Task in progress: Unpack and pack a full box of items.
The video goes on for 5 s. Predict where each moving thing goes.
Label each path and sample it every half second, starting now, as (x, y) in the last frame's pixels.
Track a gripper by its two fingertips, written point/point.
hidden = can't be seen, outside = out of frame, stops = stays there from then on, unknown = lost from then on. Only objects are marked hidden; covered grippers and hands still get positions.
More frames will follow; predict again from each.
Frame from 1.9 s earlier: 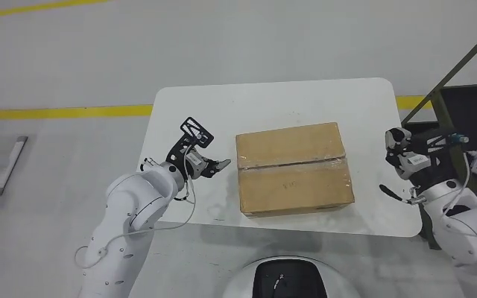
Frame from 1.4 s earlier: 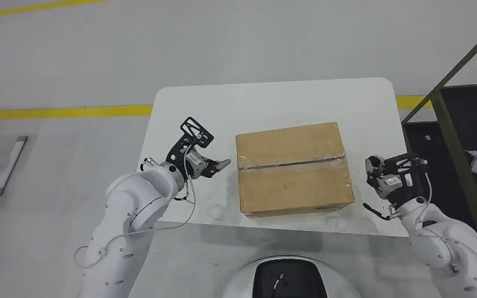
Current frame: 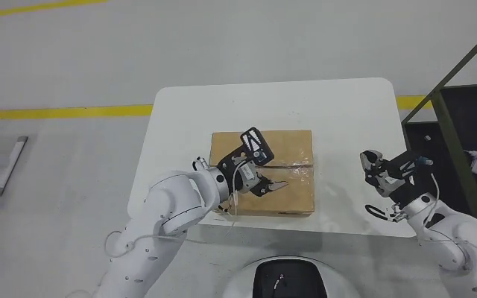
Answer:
clear packing tape strip: (261, 166) (261, 166) (261, 166) (261, 166) (261, 166) (237, 163) (183, 150) (169, 162) (161, 158) (160, 152) (160, 152)
robot's left gripper: (258, 139)/(287, 188) (267, 146)/(294, 196) (282, 144)/(304, 191) (282, 149)/(296, 181) (286, 159)/(290, 168) (267, 144)/(268, 145) (156, 128)/(157, 128) (114, 143)/(137, 151) (64, 146)/(122, 157) (99, 137)/(152, 156) (221, 121)/(256, 160)
robot's right gripper: (361, 153)/(362, 153) (372, 153)/(372, 153) (370, 154)/(370, 154) (369, 152)/(369, 152) (367, 154)/(367, 154) (367, 153)/(368, 152) (360, 153)/(361, 152) (358, 153)/(358, 153) (358, 153)/(358, 153) (360, 151)/(361, 151) (367, 153)/(367, 153)

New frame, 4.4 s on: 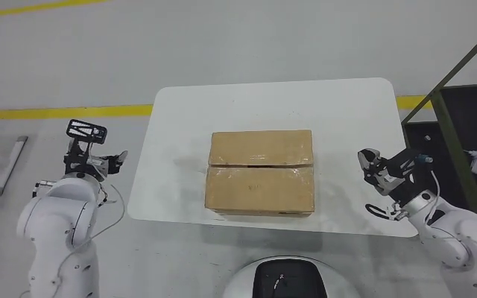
brown cardboard box: (261, 173) (261, 173) (261, 173) (260, 171) (260, 168) (260, 164) stops
clear packing tape strip: (160, 152) (160, 152) (160, 152) (160, 152) (160, 152) (163, 154) (174, 160) stops
robot's left gripper: (73, 141)/(130, 155) (202, 119)/(240, 156) (254, 135)/(277, 179) (245, 129)/(266, 169) (237, 108)/(259, 149) (244, 67)/(261, 114) (258, 66)/(270, 110) (257, 63)/(276, 105) (222, 106)/(256, 145) (193, 134)/(236, 164) (193, 134)/(236, 164)
robot's right gripper: (358, 152)/(359, 152) (365, 153)/(365, 153) (373, 154)/(374, 154) (377, 154)/(377, 154) (376, 153)/(377, 153) (373, 152)/(373, 152) (375, 150)/(376, 150) (376, 149)/(377, 149) (348, 170)/(349, 169) (339, 164)/(339, 163) (309, 162)/(314, 151)

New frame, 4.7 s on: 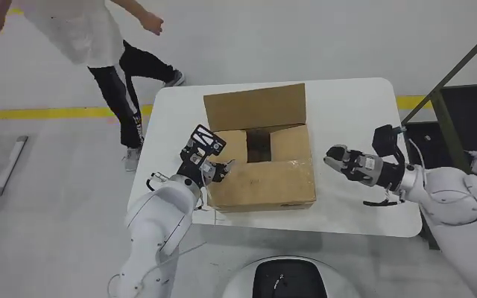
small white spray bottle: hidden hidden (259, 186) (259, 186) (256, 178) (255, 176) (256, 177) (255, 180) hidden (255, 182) (255, 182)
robot's left gripper: (193, 134)/(236, 164) (193, 134)/(236, 164) (193, 134)/(236, 164) (193, 134)/(236, 164) (191, 126)/(238, 156) (220, 124)/(260, 160) (235, 135)/(270, 175) (240, 140)/(274, 183) (245, 154)/(275, 203) (222, 132)/(259, 172) (234, 116)/(268, 152)
robot's right gripper: (323, 161)/(327, 151) (305, 164)/(310, 152) (300, 180)/(302, 166) (298, 200)/(299, 185) (291, 182)/(291, 182) (293, 182)/(293, 181) (311, 183)/(319, 157) (318, 159)/(318, 158) (303, 192)/(303, 191) (301, 206)/(301, 205) (311, 184)/(311, 183)

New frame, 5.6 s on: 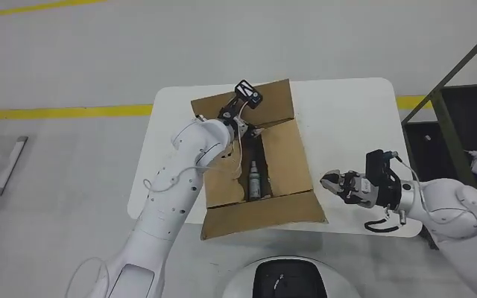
clear packing tape strip: hidden hidden hidden (175, 160) (174, 160) (172, 159) (168, 156) (166, 154) hidden hidden hidden
robot's left gripper: (231, 102)/(264, 133) (236, 105)/(267, 135) (232, 104)/(266, 138) (224, 142)/(257, 177) (210, 145)/(241, 179) (204, 145)/(225, 165) (210, 148)/(210, 148) (168, 131)/(205, 152) (139, 132)/(183, 155) (136, 135)/(179, 157) (145, 109)/(195, 137)
robot's right gripper: (319, 180)/(319, 179) (323, 178)/(323, 178) (328, 166)/(328, 165) (309, 177)/(309, 177) (307, 181)/(308, 180) (315, 173)/(315, 172) (307, 160)/(307, 160) (285, 167)/(286, 167) (286, 170)/(286, 170) (285, 171)/(285, 170) (312, 152)/(312, 152)

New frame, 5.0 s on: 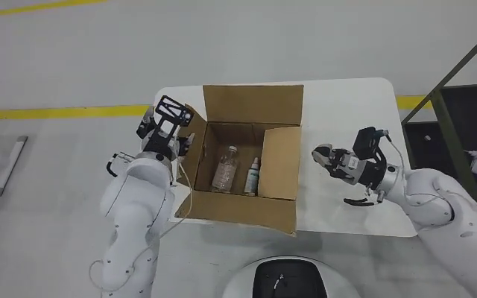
brown cardboard box: (248, 159) (248, 159) (248, 159) (248, 159) (250, 160) (255, 160) (262, 161) stops
small white spray bottle: (253, 178) (253, 178) (253, 178) (253, 178) (254, 178) (258, 178) (265, 178) stops
clear plastic bottle: (225, 171) hidden hidden (225, 171) (226, 171) (231, 171) (237, 171) stops
robot's left gripper: (145, 109)/(195, 137) (250, 126)/(291, 159) (255, 139)/(294, 164) (248, 156)/(280, 158) (257, 166)/(284, 164) (274, 162)/(296, 159) (313, 157)/(341, 169) (333, 179)/(364, 201) (335, 186)/(366, 209) (270, 138)/(301, 147) (217, 133)/(253, 140)
robot's right gripper: (312, 152)/(312, 152) (339, 159)/(339, 159) (332, 171)/(332, 171) (310, 180)/(310, 180) (303, 182)/(303, 182) (319, 166)/(327, 158) (353, 141)/(361, 136) (360, 144)/(367, 137) (345, 153)/(349, 151) stops

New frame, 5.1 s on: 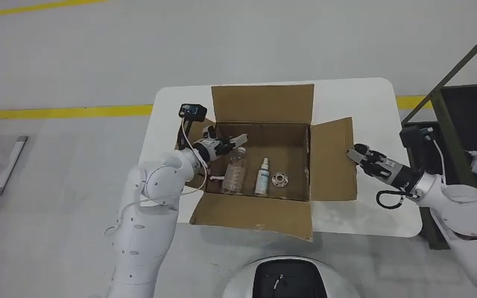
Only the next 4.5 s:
robot's left gripper: (212, 133)/(248, 138) (201, 135)/(237, 138) (204, 131)/(241, 135) (189, 127)/(228, 132) (186, 133)/(224, 136) (230, 125)/(270, 140) (248, 148)/(286, 170) (246, 148)/(284, 170) (229, 155)/(268, 171) (228, 157)/(266, 172)
robot's right gripper: (347, 151)/(347, 151) (346, 153)/(346, 153) (345, 153)/(346, 153) (344, 153)/(344, 153) (343, 153)/(343, 153) (350, 142)/(359, 134) (372, 132)/(372, 132) (374, 138)/(375, 138) (373, 142)/(373, 142) (373, 142)/(373, 142)

